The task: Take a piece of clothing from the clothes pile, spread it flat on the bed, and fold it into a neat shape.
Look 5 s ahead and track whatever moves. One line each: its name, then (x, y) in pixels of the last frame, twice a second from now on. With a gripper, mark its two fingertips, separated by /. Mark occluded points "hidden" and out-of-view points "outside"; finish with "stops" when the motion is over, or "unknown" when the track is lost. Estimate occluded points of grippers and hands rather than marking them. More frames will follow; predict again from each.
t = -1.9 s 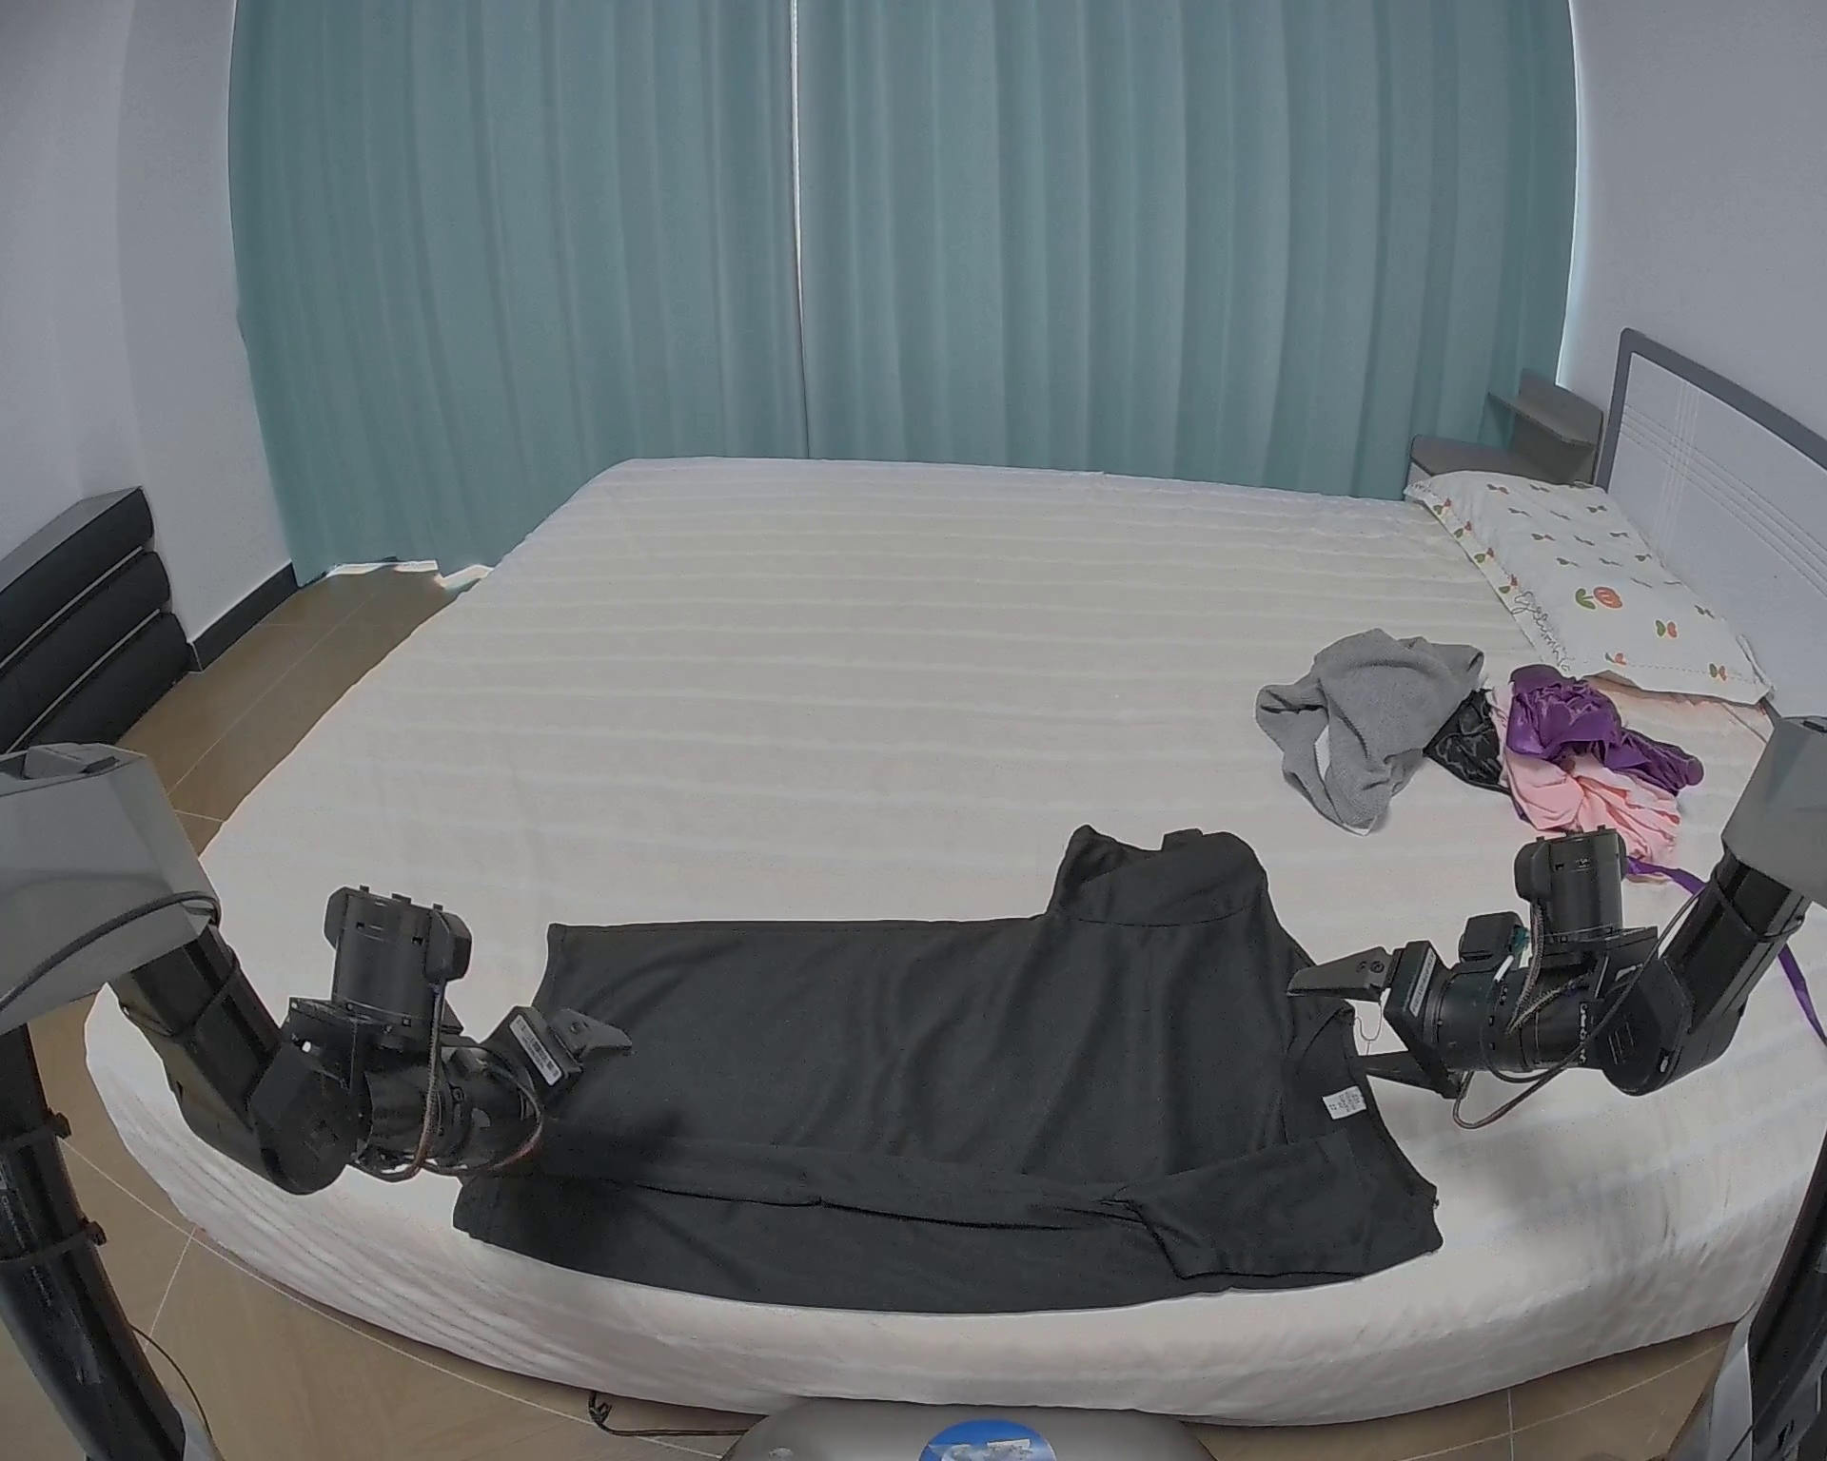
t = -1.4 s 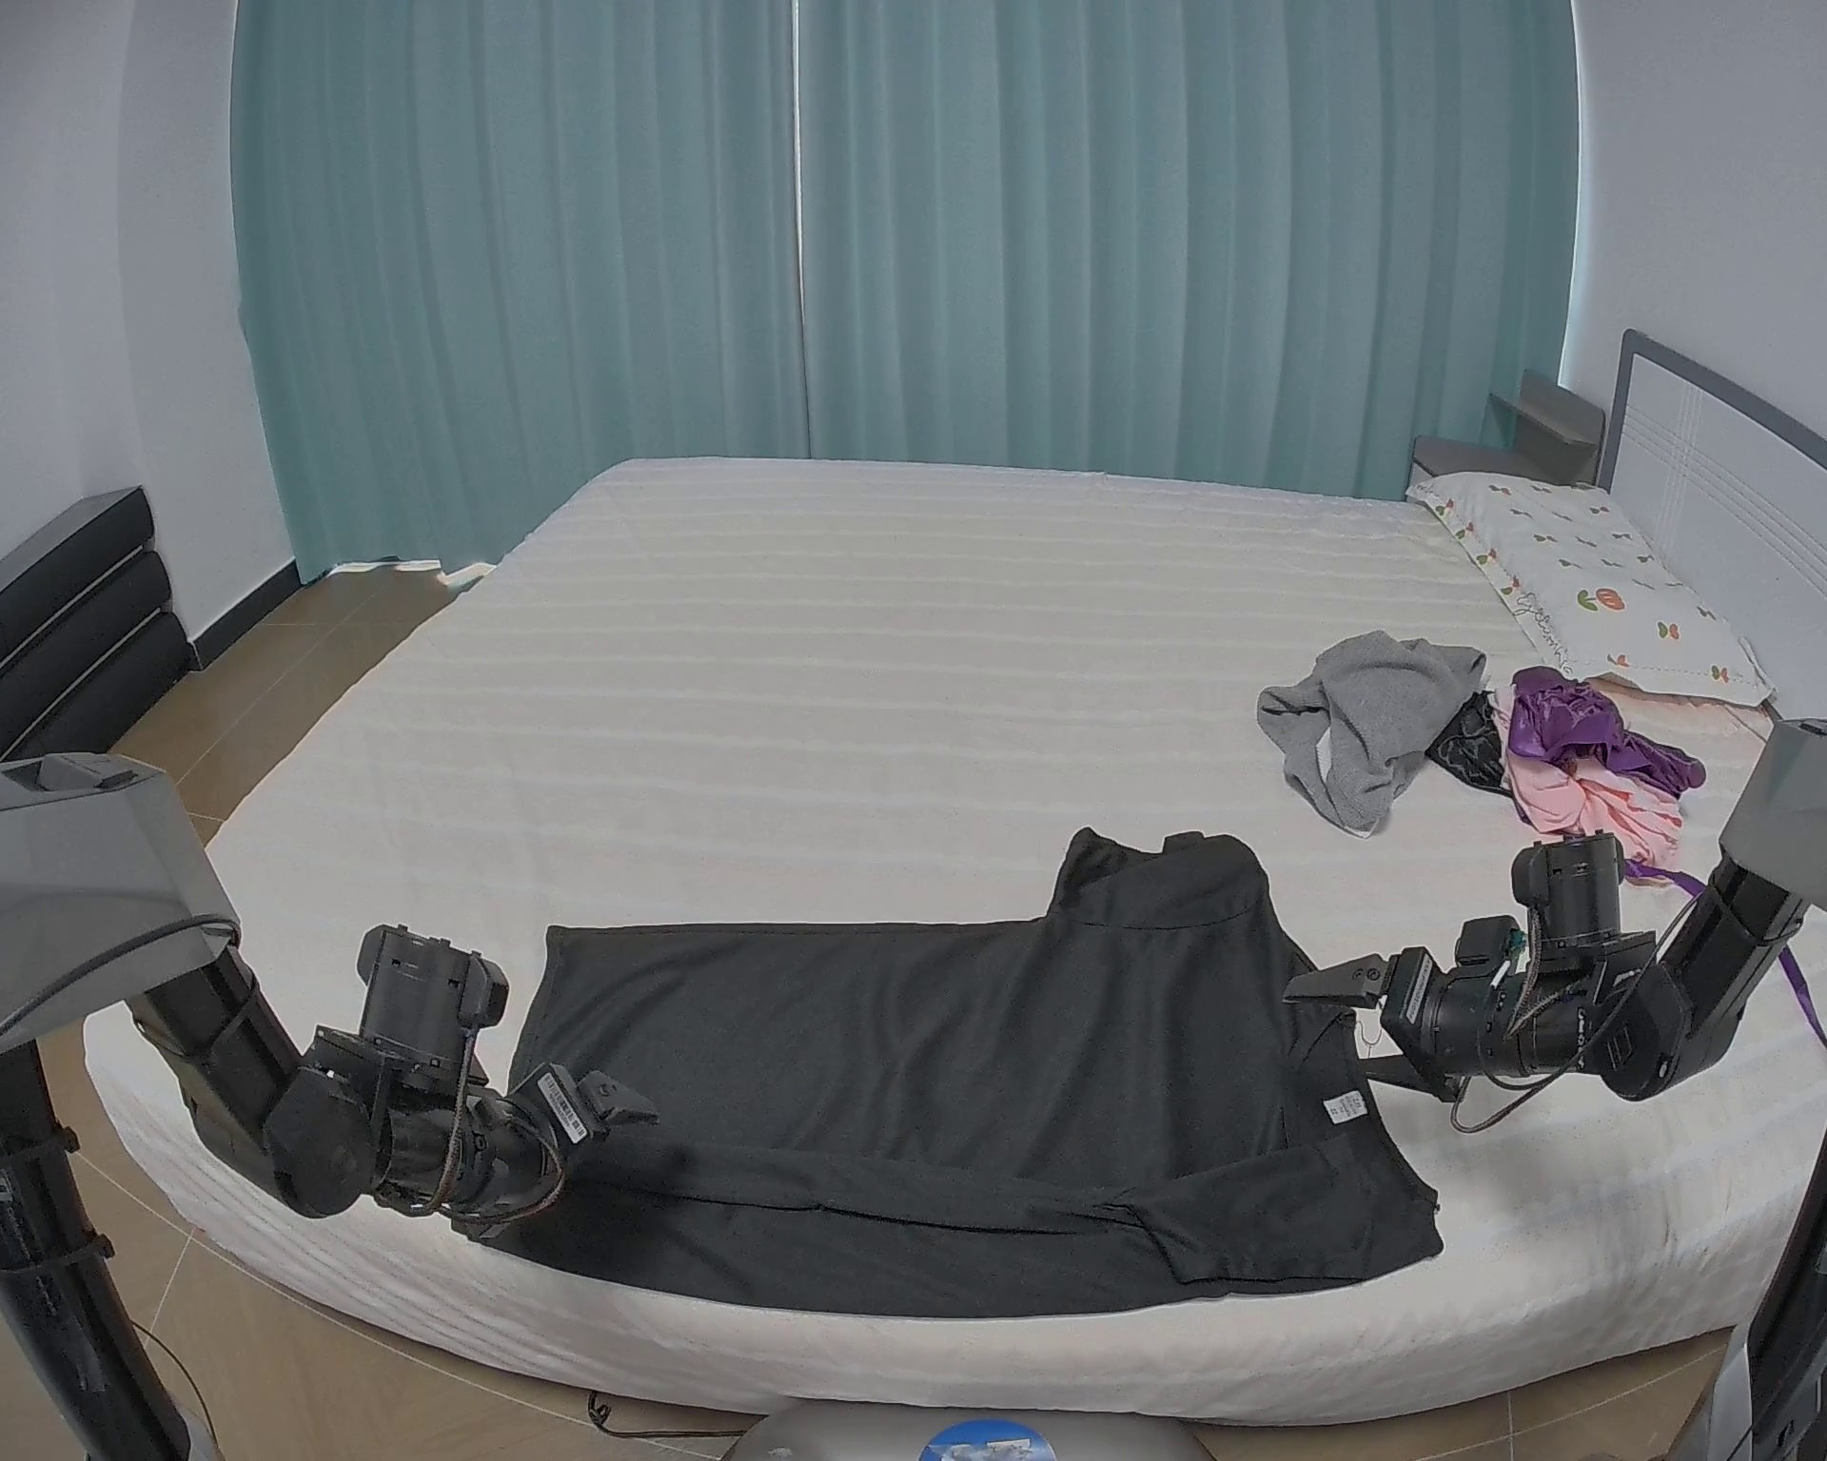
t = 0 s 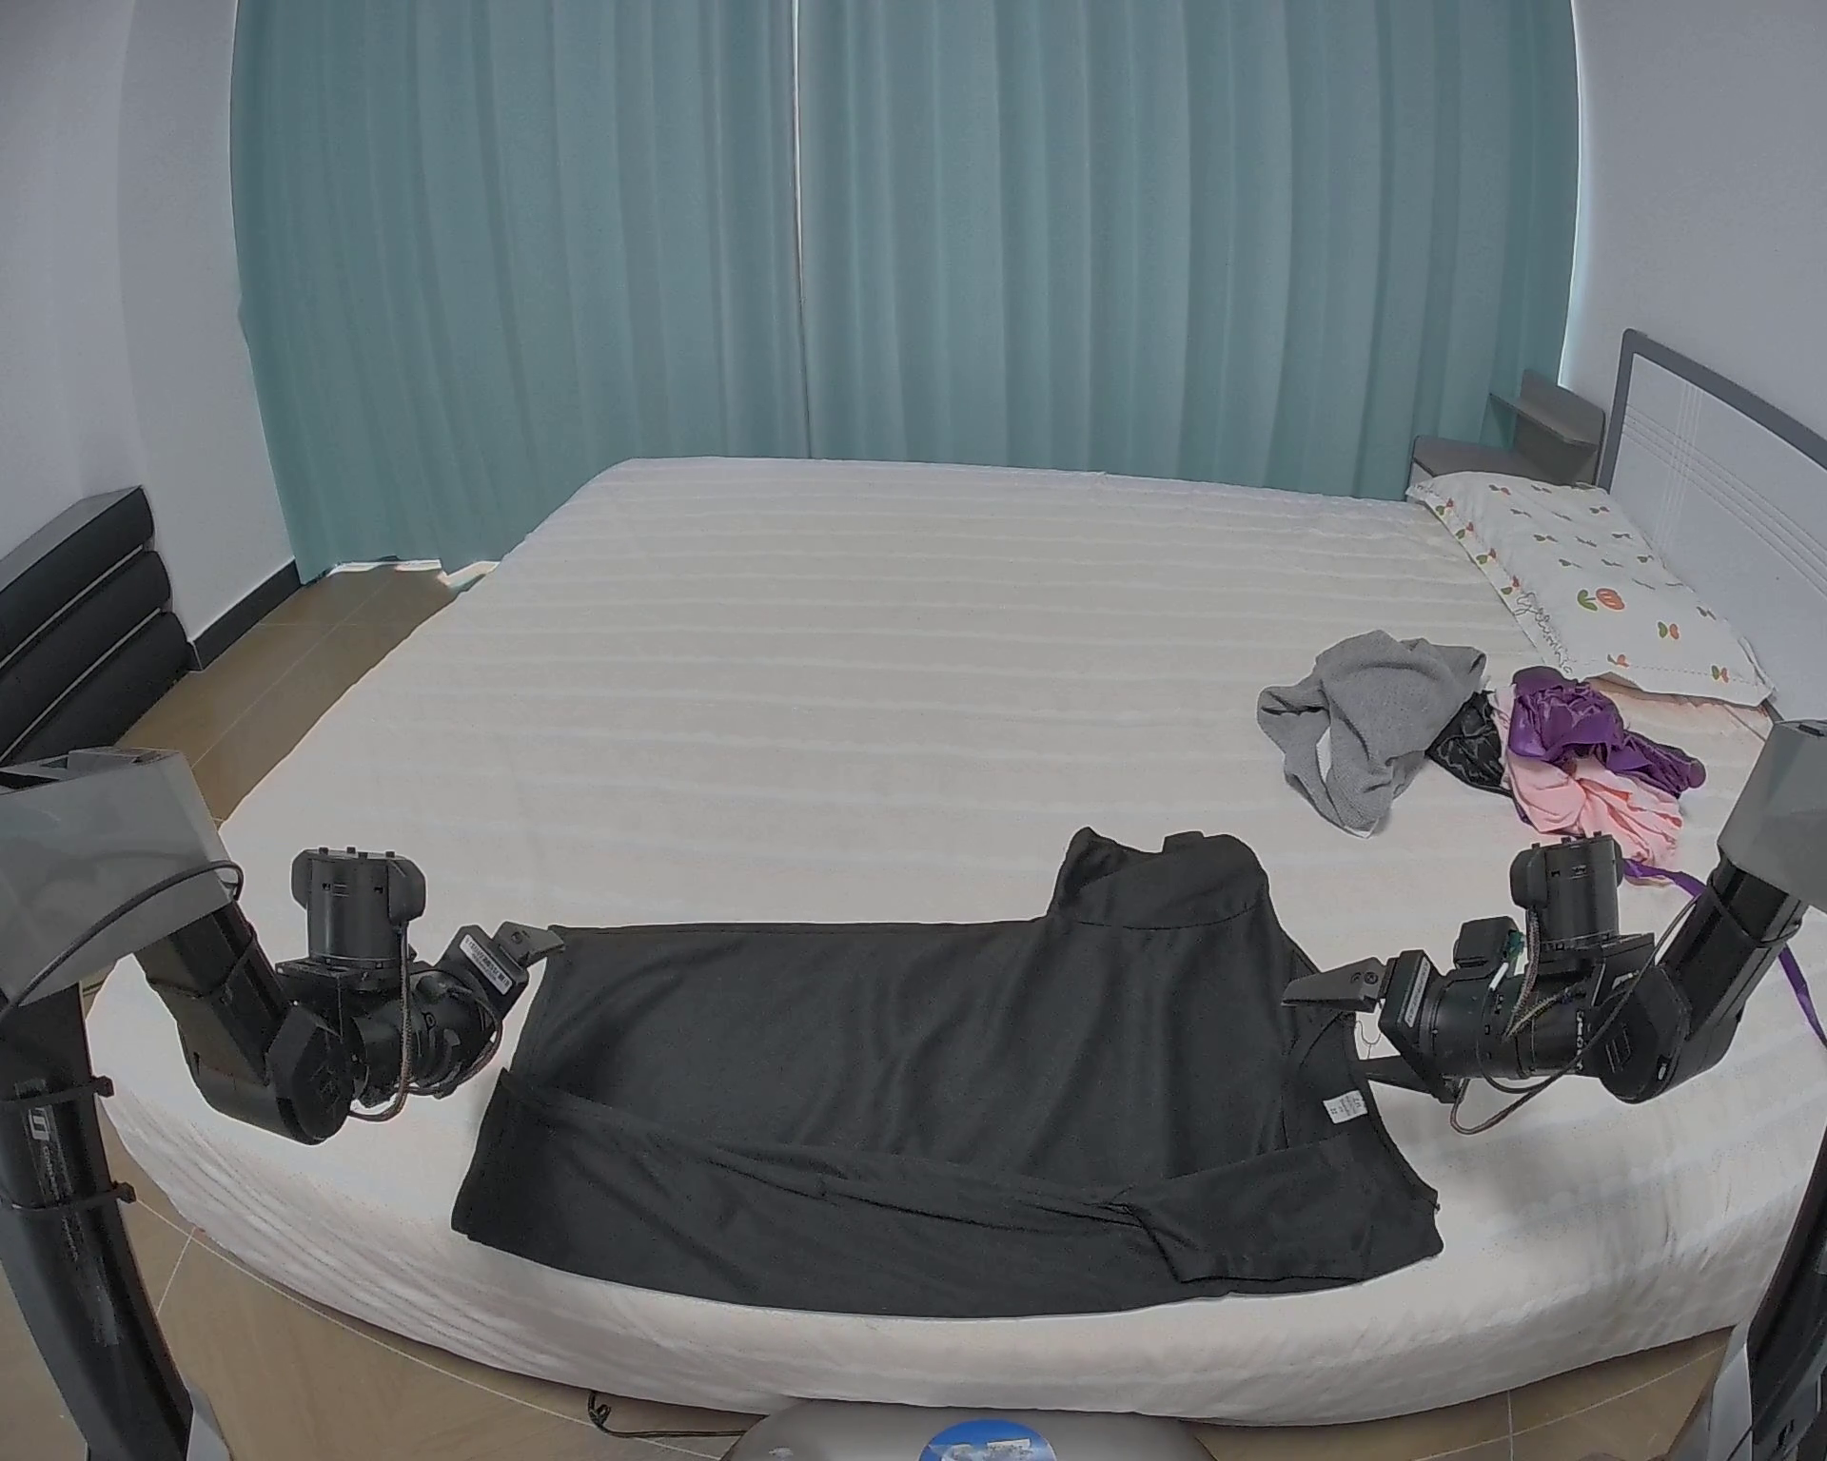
robot's left gripper: (486, 1040)/(553, 947) (480, 1073)/(572, 1016) (507, 1078)/(552, 1050) (510, 1080)/(515, 1076) (496, 1065)/(501, 1062) (496, 1069)/(500, 1066) (495, 1066)/(500, 1063) (493, 1067)/(498, 1063) (481, 1071)/(486, 1068) (461, 1080)/(466, 1077) (433, 1101)/(438, 1097)
robot's right gripper: (1289, 998)/(1356, 1068) (1286, 1007)/(1355, 1072) (1285, 1014)/(1355, 1077) (1284, 996)/(1357, 1054) (1337, 1060)/(1415, 1081) (1310, 1126)/(1382, 1140) (1273, 1145)/(1348, 1155) (1305, 1149)/(1330, 1152) (1345, 1127)/(1349, 1128) (1403, 1105)/(1408, 1107) (1441, 1098)/(1445, 1100)

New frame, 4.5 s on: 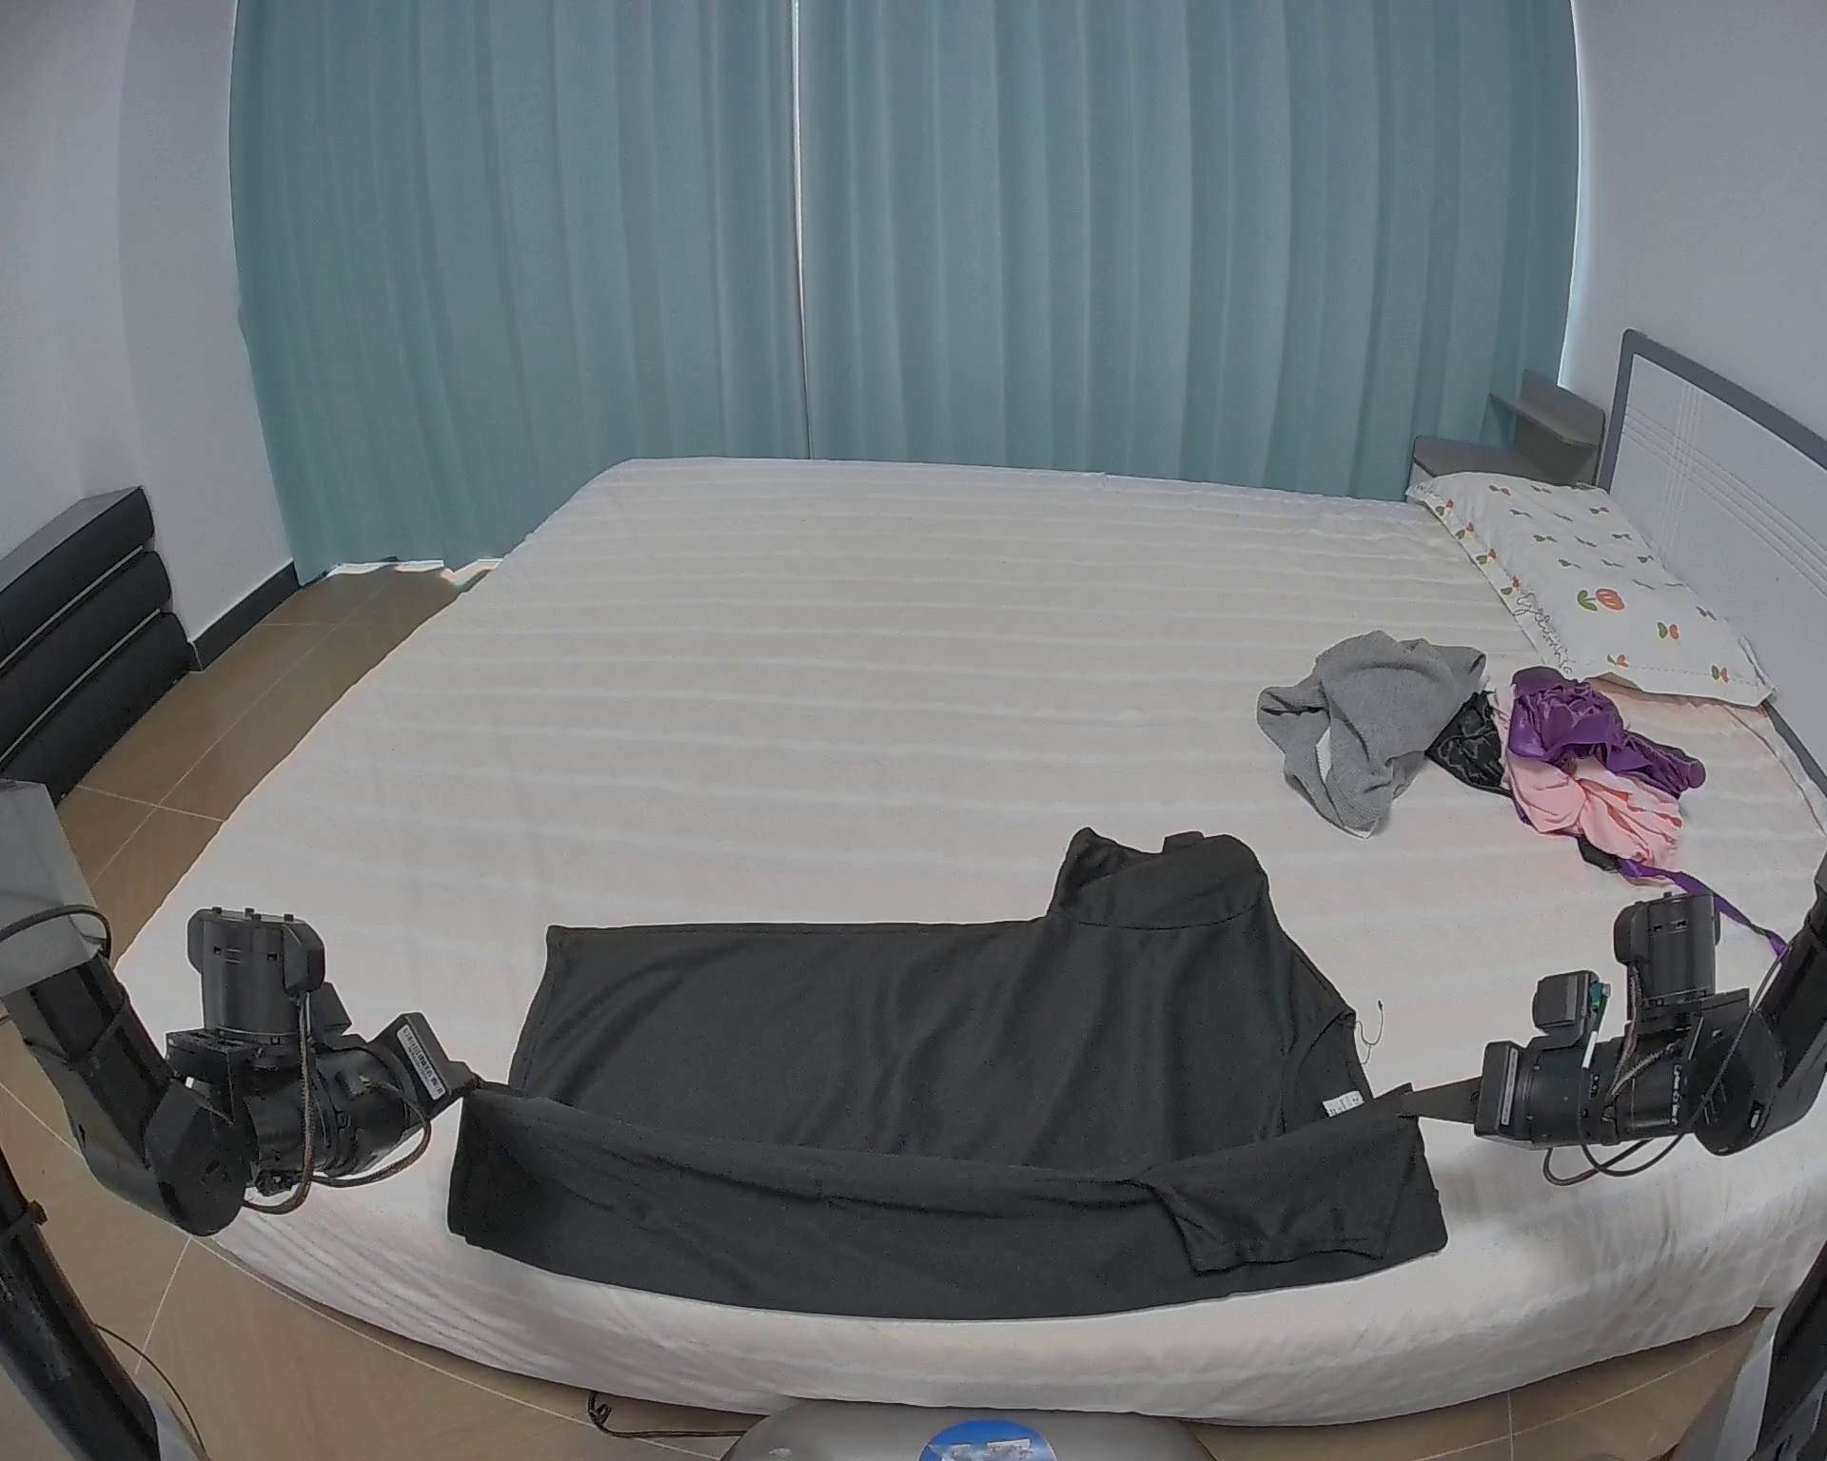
robot's left gripper: (461, 1080)/(466, 1077) (433, 1101)/(438, 1097) (418, 1126)/(422, 1122) (414, 1147)/(419, 1143) (414, 1116)/(418, 1112) (421, 1106)/(426, 1102) (449, 1097)/(454, 1093) (476, 1097)/(480, 1093) (489, 1117)/(497, 1112) (454, 1150)/(532, 1078) (436, 1122)/(503, 1033)
robot's right gripper: (1403, 1105)/(1408, 1107) (1441, 1098)/(1445, 1100) (1454, 1121)/(1457, 1122) (1465, 1144)/(1468, 1144) (1460, 1089)/(1463, 1090) (1443, 1074)/(1446, 1076) (1416, 1053)/(1420, 1055) (1385, 1059)/(1388, 1060) (1357, 1079)/(1363, 1082) (1323, 1029)/(1388, 1065) (1273, 981)/(1345, 1045)

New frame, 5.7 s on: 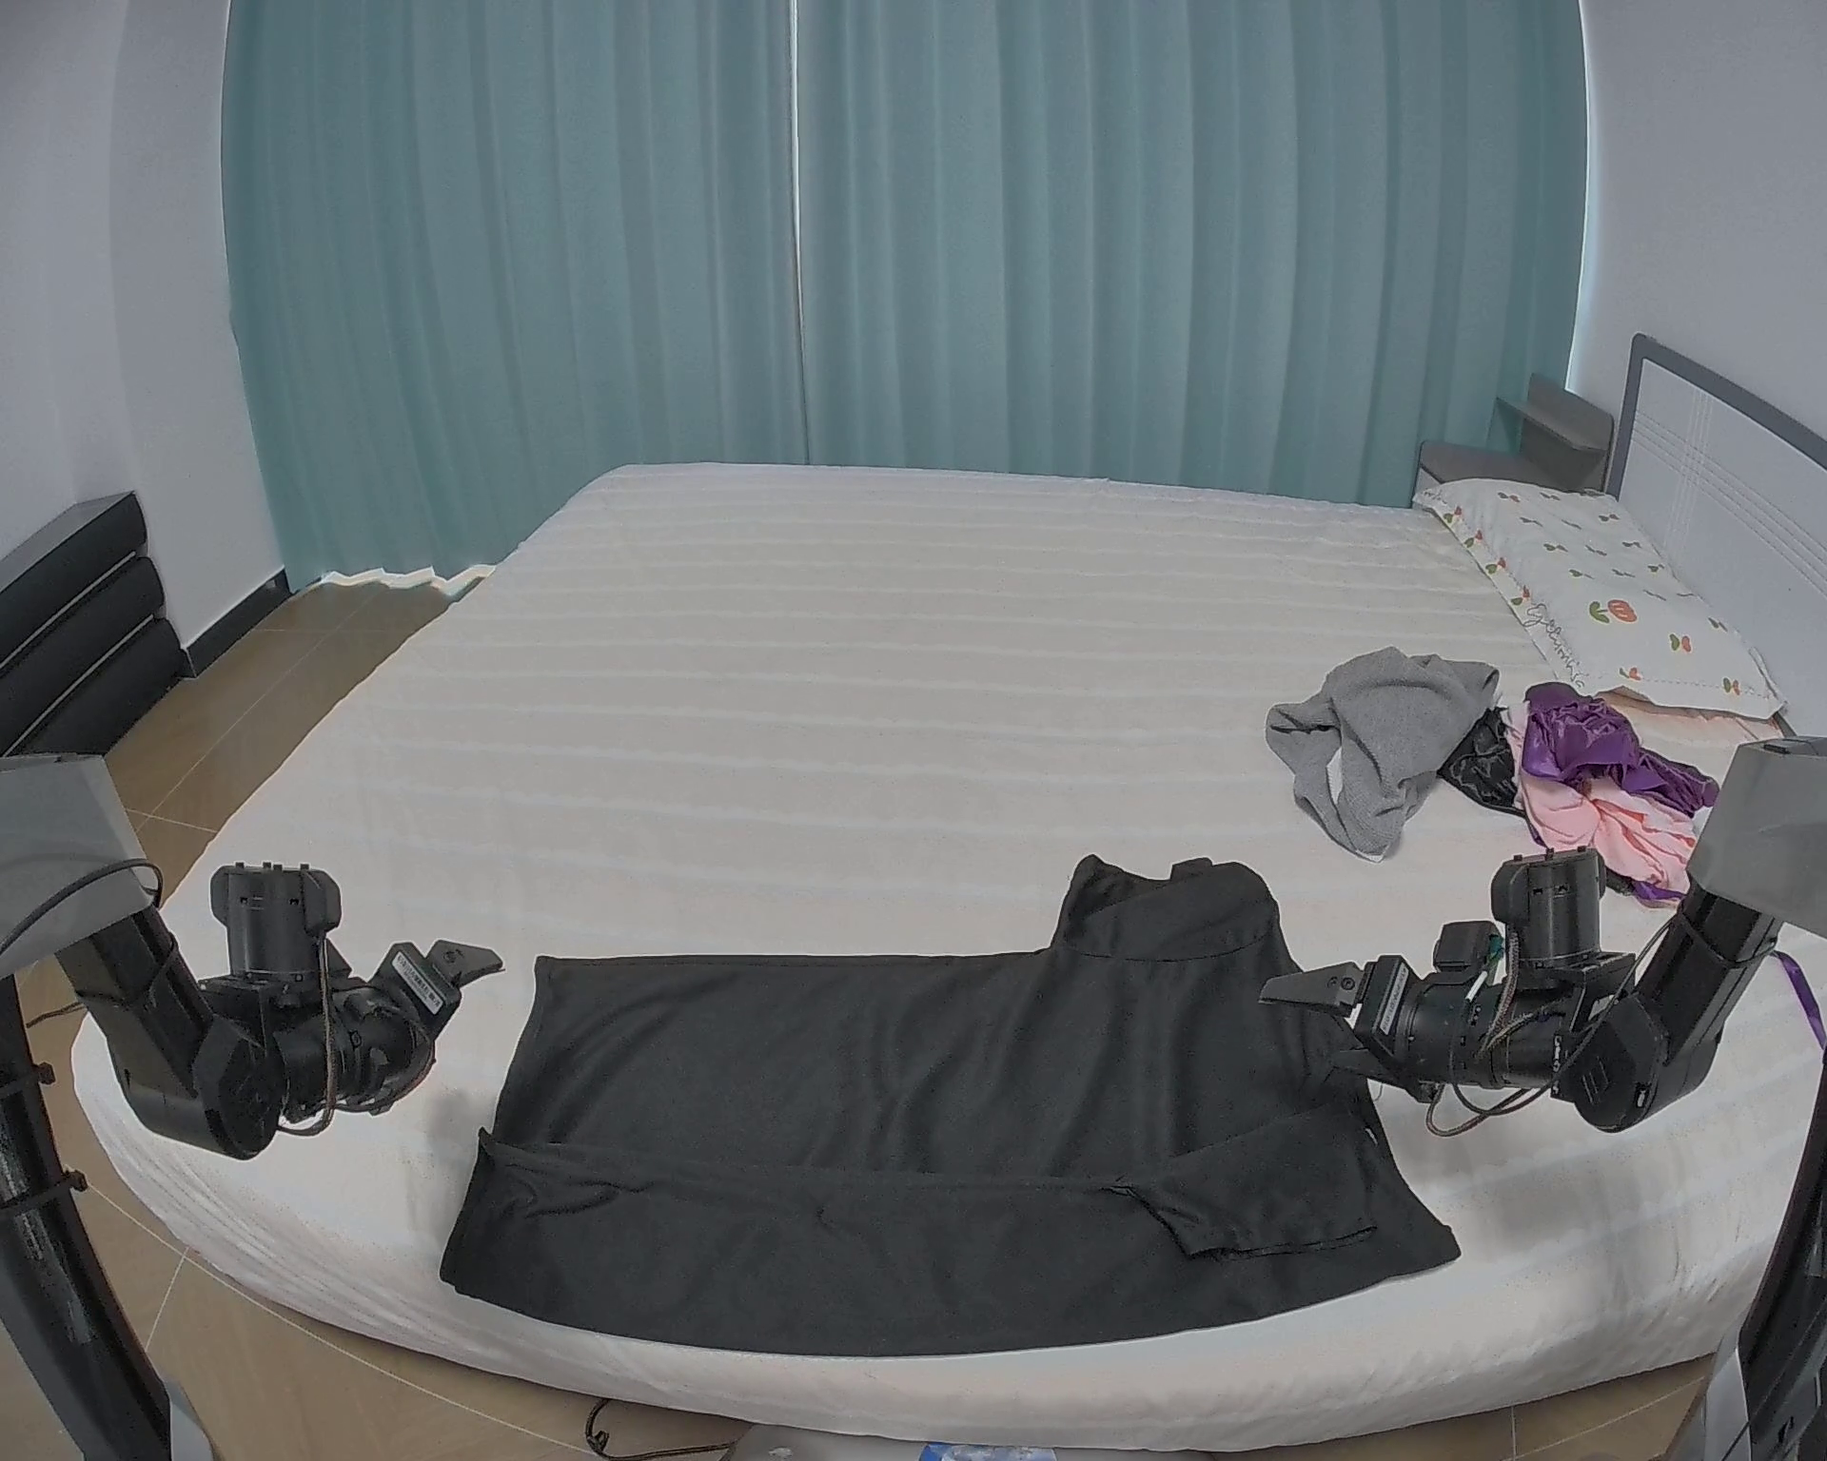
robot's left gripper: (433, 1057)/(498, 966) (492, 946)/(563, 868) (535, 941)/(607, 873) (545, 970)/(601, 920) (543, 937)/(549, 931) (535, 926)/(540, 920) (534, 937)/(540, 931) (532, 943)/(538, 937) (531, 941)/(537, 935) (511, 918)/(516, 912) (491, 886)/(496, 880)
robot's right gripper: (1267, 995)/(1335, 1059) (1256, 1011)/(1325, 1074) (1252, 1027)/(1322, 1086) (1255, 1039)/(1324, 1098) (1258, 1032)/(1328, 1091) (1243, 961)/(1319, 1021) (1214, 861)/(1297, 913) (1205, 900)/(1293, 922) (1260, 909)/(1264, 911) (1277, 892)/(1282, 894) (1299, 853)/(1303, 855)

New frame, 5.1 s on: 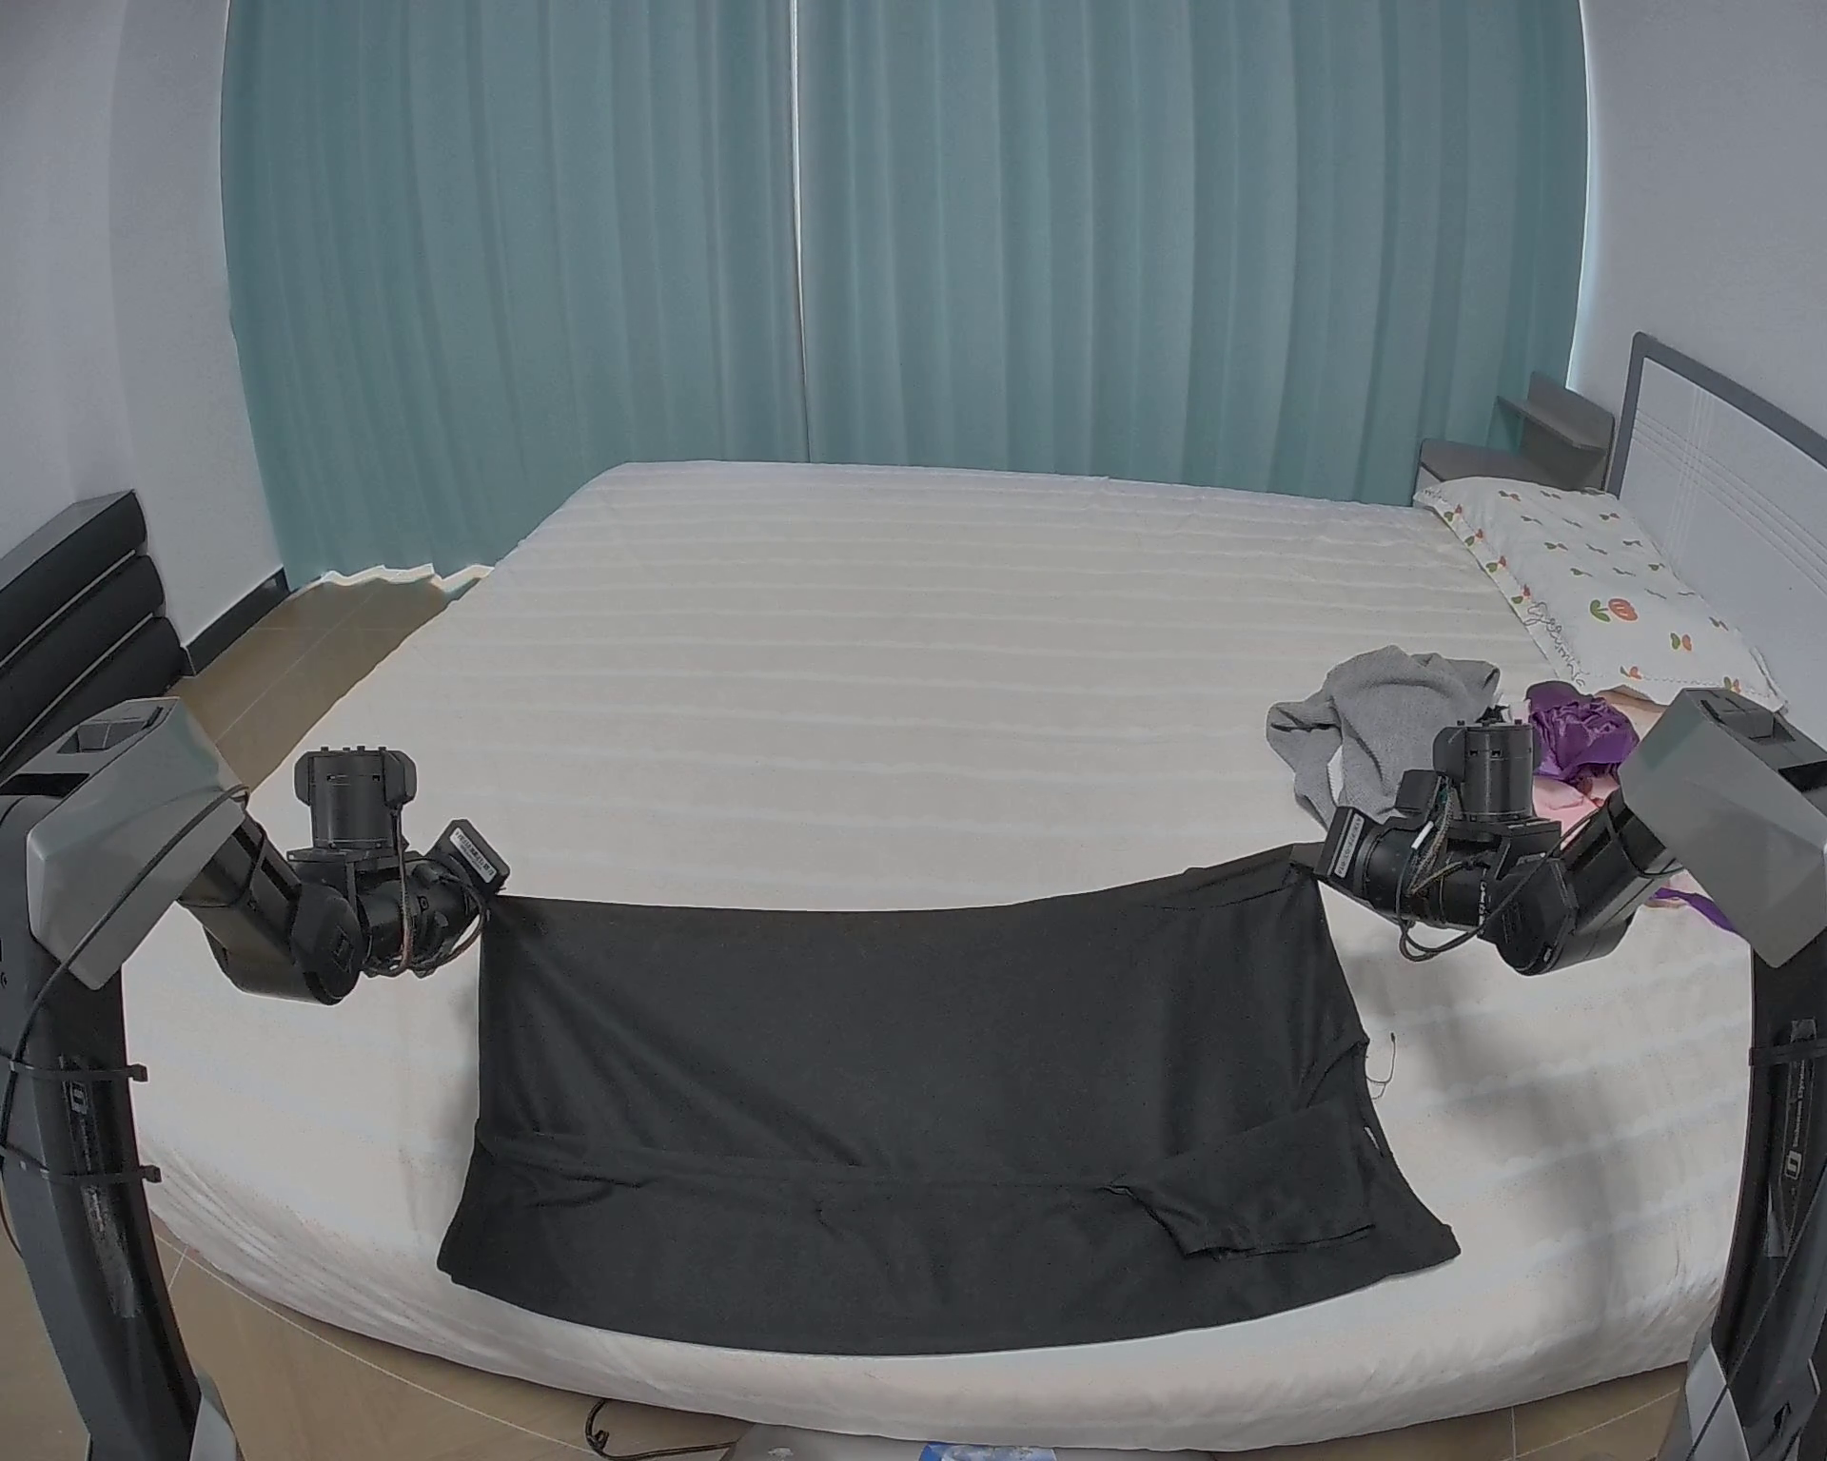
black T-shirt: (942, 1104) (939, 1099) (939, 1113) (942, 1141) (959, 1179) stops
robot's left gripper: (492, 890)/(497, 883) (486, 875)/(491, 869) (482, 891)/(487, 884) (467, 944)/(473, 937) (478, 1041)/(484, 1036) (465, 1124)/(523, 1075) (451, 1077)/(534, 999) (466, 1063)/(532, 964) (535, 1106)/(615, 1007) (521, 1197)/(626, 1130) (463, 1101)/(547, 1014)
robot's right gripper: (1300, 857)/(1305, 860) (1306, 853)/(1310, 856) (1311, 889)/(1315, 891) (1334, 934)/(1339, 937) (1354, 1051)/(1358, 1053) (1340, 1090)/(1375, 1102) (1320, 965)/(1393, 1022) (1298, 952)/(1367, 1025) (1250, 947)/(1327, 1026) (1248, 982)/(1326, 1060) (1252, 987)/(1330, 1064)

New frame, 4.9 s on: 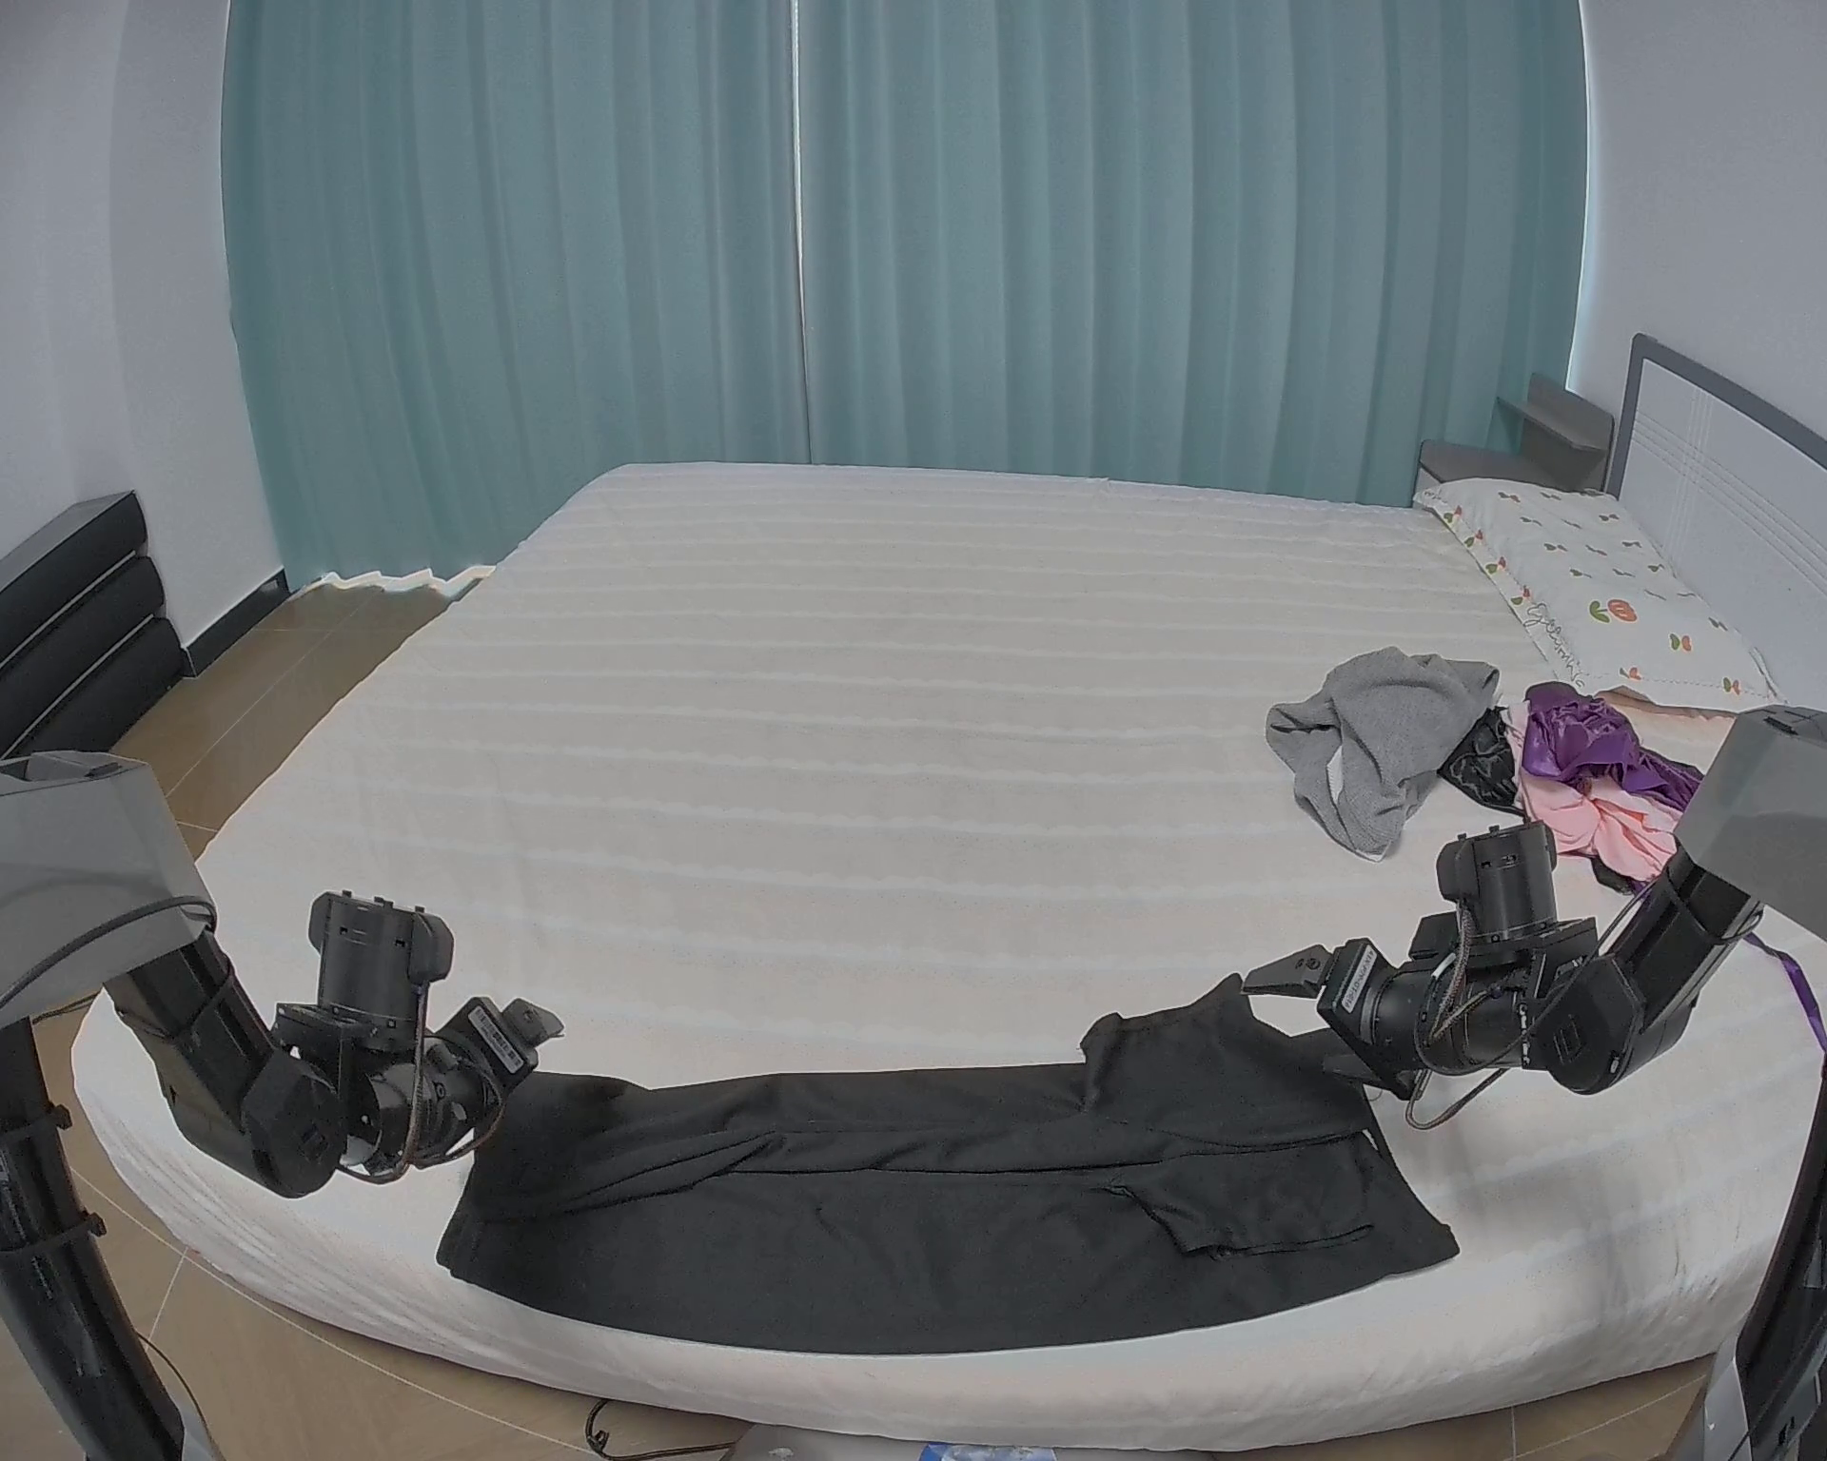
robot's left gripper: (465, 1114)/(555, 1030) (471, 1107)/(552, 1024) (493, 1060)/(497, 1055) (480, 1038)/(485, 1031) (438, 1086)/(501, 992) (466, 1169)/(537, 1072) (469, 1170)/(542, 1078) (484, 1128)/(488, 1123) (463, 1124)/(485, 1099) (460, 1147)/(544, 1073) (495, 1140)/(500, 1136)
robot's right gripper: (1251, 987)/(1329, 1064) (1257, 986)/(1334, 1064) (1262, 988)/(1339, 1065) (1261, 995)/(1338, 1072) (1265, 957)/(1342, 1037) (1275, 957)/(1341, 1058) (1292, 947)/(1353, 1048) (1294, 959)/(1356, 1058) (1289, 974)/(1354, 1072) (1282, 995)/(1349, 1089) (1279, 1002)/(1347, 1095)

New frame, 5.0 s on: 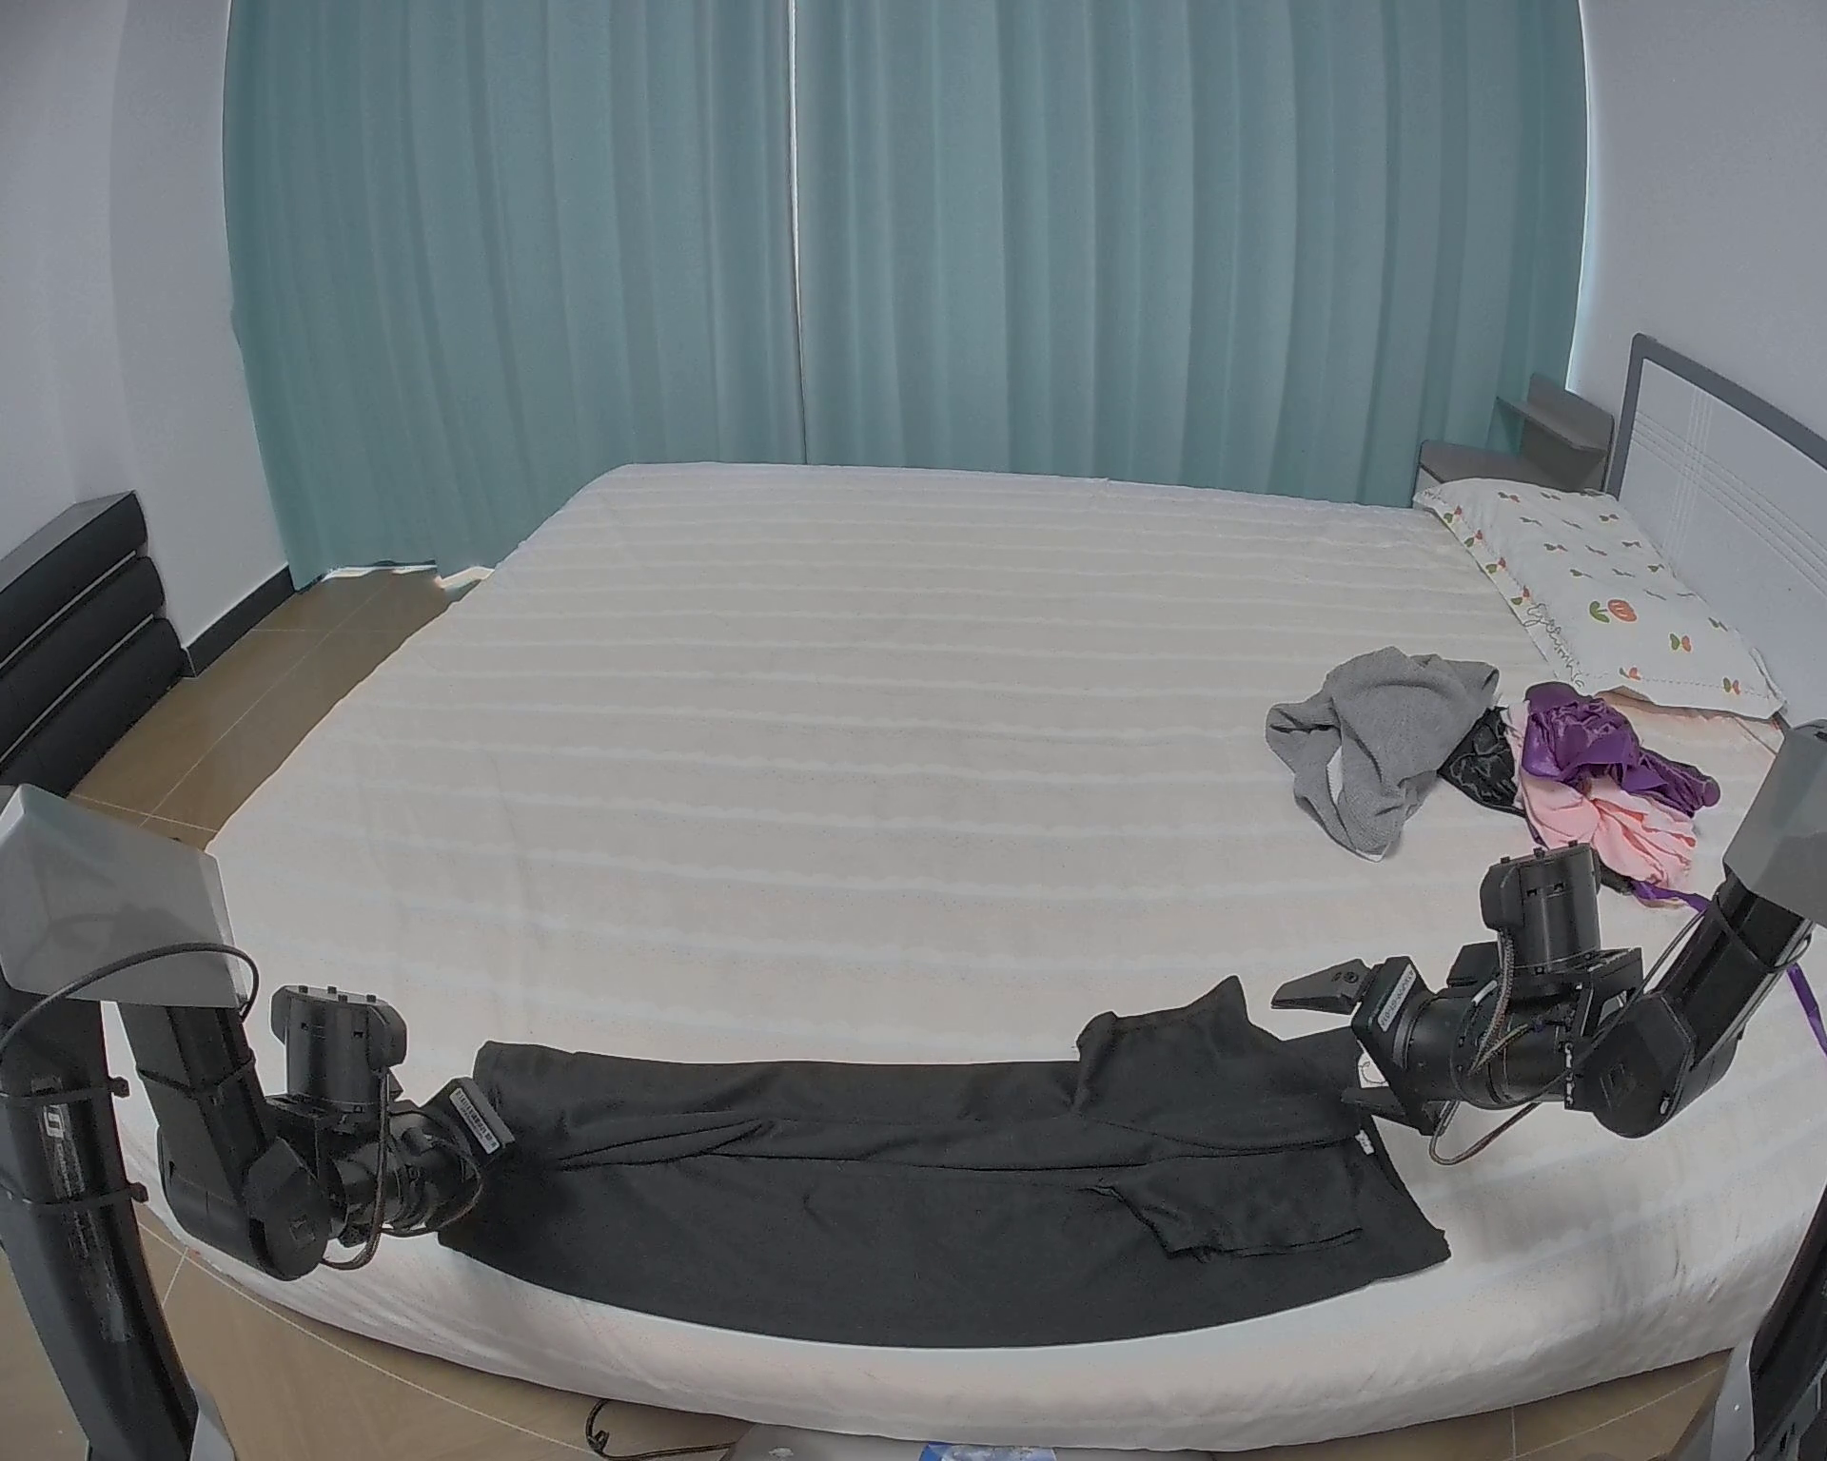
robot's left gripper: (495, 1140)/(500, 1136) (473, 1086)/(477, 1082) (452, 1026)/(455, 1021) (449, 1021)/(452, 1015) (449, 1021)/(452, 1016) (450, 1031)/(454, 1026) (453, 1051)/(457, 1046) (435, 1144)/(506, 1067) (454, 1187)/(539, 1121) (467, 1169)/(548, 1097) (459, 1139)/(537, 1064)
robot's right gripper: (1279, 1002)/(1347, 1095) (1287, 998)/(1357, 1090) (1302, 1012)/(1381, 1101) (1286, 1072)/(1375, 1147) (1306, 1099)/(1324, 1111) (1353, 1023)/(1358, 1027) (1332, 1033)/(1369, 1068) (1287, 1028)/(1370, 1104) (1284, 1041)/(1367, 1116) stops

